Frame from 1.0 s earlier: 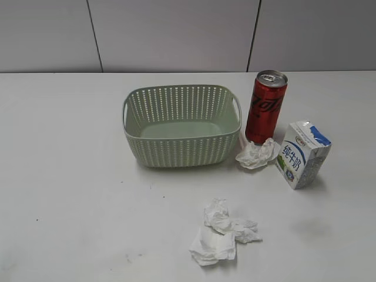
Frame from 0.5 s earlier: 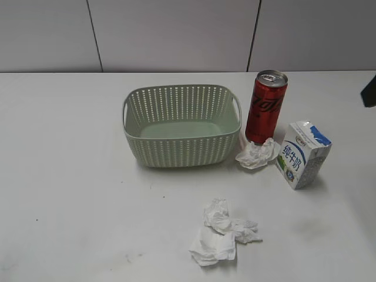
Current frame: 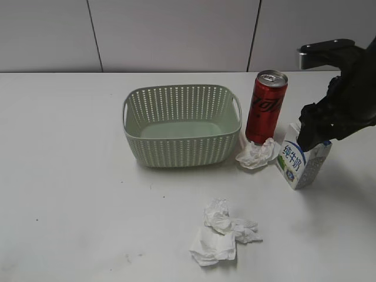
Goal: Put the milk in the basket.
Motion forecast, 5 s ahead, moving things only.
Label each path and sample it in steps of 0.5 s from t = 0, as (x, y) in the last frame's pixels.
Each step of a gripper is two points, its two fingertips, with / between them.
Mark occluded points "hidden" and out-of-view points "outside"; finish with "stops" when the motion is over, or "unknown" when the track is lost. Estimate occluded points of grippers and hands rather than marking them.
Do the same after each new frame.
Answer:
white and blue milk carton: (303, 155) (304, 158) (311, 151) (322, 73) (238, 14) (197, 90) (178, 123) stops
robot's right gripper: (307, 143)/(336, 134) (294, 153)/(320, 145) (307, 155)/(324, 150) (330, 55)/(349, 49) (219, 1)/outside (174, 103)/(187, 95) (173, 117)/(186, 109) (161, 92)/(190, 80) (202, 6)/outside (299, 8)/(334, 2) (352, 73)/outside

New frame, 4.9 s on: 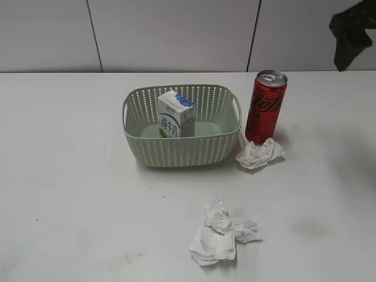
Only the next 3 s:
robot's right gripper: (344, 63)/outside outside outside outside outside outside outside

